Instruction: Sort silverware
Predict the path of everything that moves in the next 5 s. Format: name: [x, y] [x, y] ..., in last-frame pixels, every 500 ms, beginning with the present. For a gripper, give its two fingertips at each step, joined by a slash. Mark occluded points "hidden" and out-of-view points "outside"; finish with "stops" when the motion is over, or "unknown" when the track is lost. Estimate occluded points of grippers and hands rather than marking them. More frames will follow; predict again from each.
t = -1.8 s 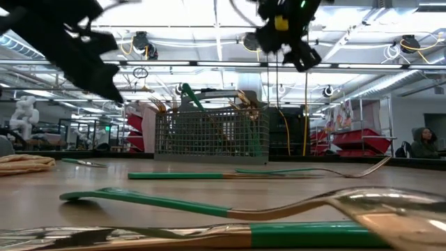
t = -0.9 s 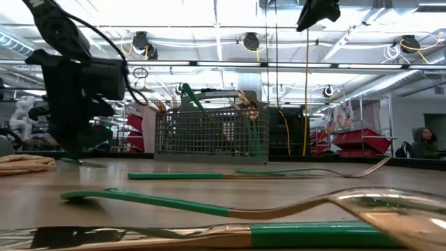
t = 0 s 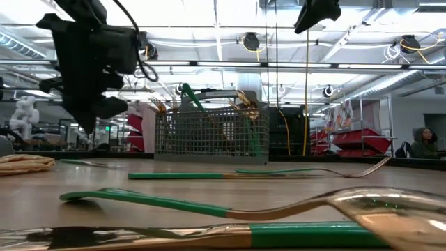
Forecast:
green-handled gold knife: [92, 164] [92, 164] [180, 167] [197, 168] [197, 168] [197, 168] [197, 168] [197, 168] [209, 167] [237, 166] [259, 166]
robot's left gripper: [91, 131]/[91, 131] [66, 154]/[66, 154] [149, 160]/[149, 160] [156, 135]/[156, 135] [84, 125]/[84, 125] [83, 138]/[83, 138] [86, 135]/[86, 135] [88, 135]/[89, 135] [88, 135]/[89, 135] [90, 134]/[91, 134] [92, 133]/[93, 133]
robot's right gripper: [295, 32]/[294, 28] [296, 35]/[295, 30] [297, 36]/[296, 31] [250, 61]/[250, 63] [184, 124]/[187, 125] [168, 138]/[174, 140] [172, 160]/[179, 159] [169, 167]/[175, 165] [200, 186]/[201, 185] [228, 181]/[228, 181] [246, 150]/[246, 150]

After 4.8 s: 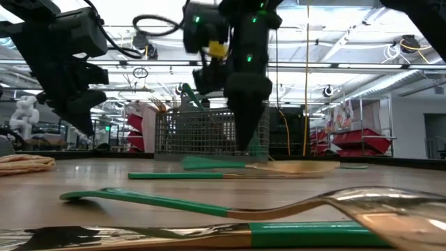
green-handled gold knife: [261, 165] [257, 167] [254, 170] [252, 171] [250, 171] [232, 118] [209, 52] [209, 30] [222, 57] [225, 94] [217, 120]
robot's right gripper: [244, 153]/[244, 153] [237, 150]/[236, 151] [233, 163]/[231, 161] [240, 192]/[240, 189] [234, 183]/[234, 183] [218, 156]/[218, 156] [195, 58]/[195, 58] [204, 13]/[204, 13] [226, 49]/[226, 49] [222, 86]/[222, 86] [221, 93]/[223, 94]

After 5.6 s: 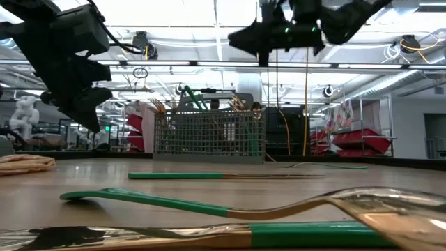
green-handled gold fork: [316, 164] [316, 164] [316, 164] [316, 164] [316, 164] [314, 164] [314, 164] [314, 164] [314, 164] [279, 138] [226, 62]
robot's right gripper: [226, 38]/[227, 43] [210, 104]/[210, 104] [218, 121]/[218, 121] [275, 124]/[275, 124] [304, 144]/[299, 143] [310, 178]/[306, 175] [300, 163]/[300, 163] [295, 145]/[292, 144] [303, 177]/[299, 174] [274, 157]/[274, 157] [211, 19]/[211, 19]

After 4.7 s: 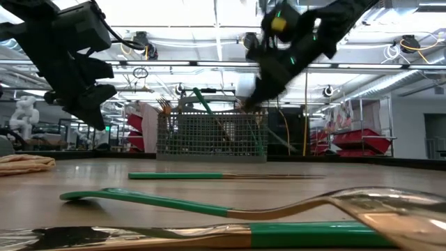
green-handled gold fork: [262, 125] [201, 20] [190, 46] [178, 72] [174, 86] [173, 99] [169, 116] [167, 123] stops
robot's left gripper: [103, 128]/[103, 128] [103, 128]/[103, 128] [94, 138]/[94, 138] [92, 143]/[92, 143] [91, 143]/[92, 143] [91, 143]/[92, 144] [91, 144]/[92, 144] [93, 145]/[94, 146] [98, 146]/[99, 146] stops
robot's right gripper: [238, 109]/[238, 109] [198, 14]/[198, 14] [170, 31]/[170, 31] [170, 62]/[170, 62] [172, 76]/[172, 76] [173, 76]/[175, 77] [173, 59]/[176, 62] [237, 29]/[231, 35] [235, 95]/[224, 100] [205, 144]/[195, 145] [224, 202]/[216, 199]

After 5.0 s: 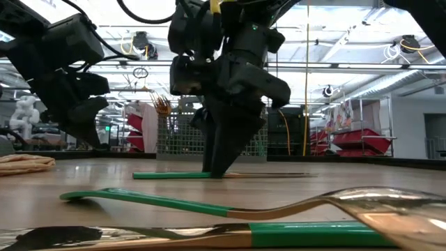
green-handled gold knife: [224, 175] [219, 174] [217, 156] [182, 167] [182, 167] [182, 167] [182, 167] [188, 156] [196, 142] [203, 110] [201, 3]
robot's right gripper: [224, 202]/[216, 199] [226, 206]/[225, 205] [206, 150]/[206, 150] [198, 76]/[198, 76] [202, 154]/[194, 148] [187, 162]/[177, 155] [192, 181]/[186, 178] [195, 185]/[195, 185] [205, 160]/[205, 160] [198, 119]/[198, 119] [199, 7]/[199, 7]

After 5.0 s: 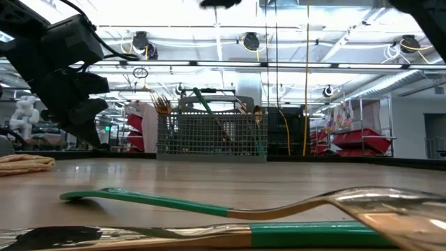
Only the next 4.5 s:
green-handled gold knife: [201, 3] [207, 31] [220, 63] [226, 89] [219, 113] [214, 124] stops
robot's left gripper: [98, 145]/[99, 145] [100, 142]/[100, 142] [101, 140]/[101, 140] [103, 138]/[103, 139] [104, 138]/[104, 138] [104, 138]/[104, 139] [107, 137]/[107, 137] [109, 136]/[109, 136] [110, 140]/[110, 140] [108, 143]/[109, 143]
robot's right gripper: [199, 7]/[199, 7] [206, 29]/[206, 29] [223, 61]/[223, 61] [225, 88]/[225, 88] [225, 97]/[224, 98] [227, 83]/[226, 88] [246, 28]/[244, 33] [288, 25]/[271, 44] outside/[263, 41] outside/[188, 103]

